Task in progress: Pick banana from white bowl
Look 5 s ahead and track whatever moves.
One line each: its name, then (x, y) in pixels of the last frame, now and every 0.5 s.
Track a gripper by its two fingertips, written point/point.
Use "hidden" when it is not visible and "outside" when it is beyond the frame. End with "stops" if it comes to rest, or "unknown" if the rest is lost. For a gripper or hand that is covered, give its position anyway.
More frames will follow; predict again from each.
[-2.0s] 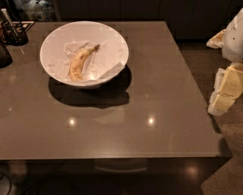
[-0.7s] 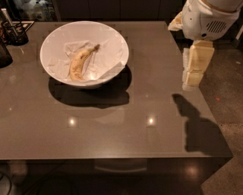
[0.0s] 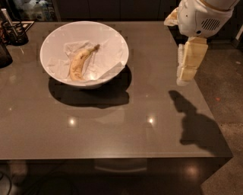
robot gripper: (165, 24)/(181, 85) (145, 16)/(165, 72) (126, 8)/(149, 60) (124, 7)/(148, 60) (118, 12)/(147, 62) (111, 16)/(145, 63) (104, 15)/(141, 59) (96, 11)/(133, 55) (88, 11)/(125, 53) (79, 11)/(117, 51) (74, 16)/(110, 54)

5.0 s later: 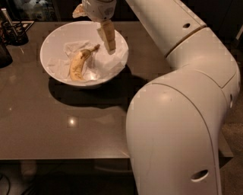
robot gripper: (74, 16)/(110, 54) (74, 25)/(107, 58) (76, 34)/(100, 60) (72, 36)/(98, 61) (72, 42)/(95, 63) (73, 46)/(94, 65) (75, 46)/(95, 66) (75, 47)/(96, 67) (74, 49)/(95, 69) (71, 51)/(92, 70) (68, 53)/(88, 71)

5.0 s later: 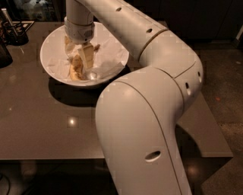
yellow banana: (80, 62) (80, 62) (80, 62) (80, 62) (80, 62) (83, 63) (88, 67) (90, 67) (92, 64) (96, 60) (99, 56)
robot gripper: (68, 53)/(88, 71) (69, 57)/(88, 73) (69, 59)/(88, 74) (69, 59)/(88, 74) (70, 60)/(88, 74) (74, 61)/(88, 73) (82, 64)/(90, 71) (84, 64)/(92, 71) (87, 61)/(94, 68) (90, 56)/(97, 63) (93, 51)/(100, 58)

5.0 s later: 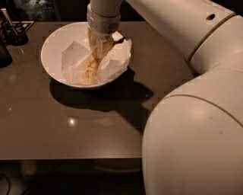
yellow banana: (99, 56) (100, 56) (103, 54) (107, 53) (112, 49) (110, 42) (110, 34) (102, 55) (99, 63) stops
robot gripper: (93, 51)/(100, 58) (94, 49)/(101, 58) (96, 46)/(103, 55) (99, 43)/(107, 52) (104, 37)/(112, 48) (102, 28)/(109, 39) (102, 20)/(108, 30) (103, 24)/(106, 29) (102, 26)/(105, 29) (100, 21)/(108, 32) (92, 9)/(118, 43)

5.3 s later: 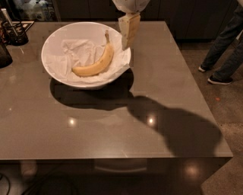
robot gripper: (87, 0)/(124, 50) (85, 1)/(125, 51) (82, 1)/(125, 52) (82, 7)/(123, 54) (84, 23)/(115, 58) (83, 32)/(109, 59) (84, 40)/(105, 61) (87, 46)/(105, 65) (89, 51)/(105, 67) (91, 55)/(105, 69) (90, 58)/(104, 71)

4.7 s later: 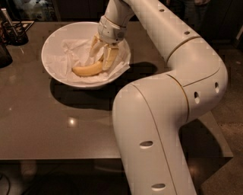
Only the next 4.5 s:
yellow banana: (99, 63) (99, 63) (99, 63) (98, 63) (98, 62) (97, 59) (95, 55) (95, 54) (95, 55) (94, 57)
robot gripper: (91, 56)/(105, 70) (90, 59)/(104, 72) (88, 61)/(103, 74) (92, 63)/(100, 71) (93, 61)/(100, 70) (93, 58)/(101, 67) (93, 53)/(101, 62) (93, 52)/(101, 61) (93, 52)/(101, 62) (93, 54)/(101, 65)

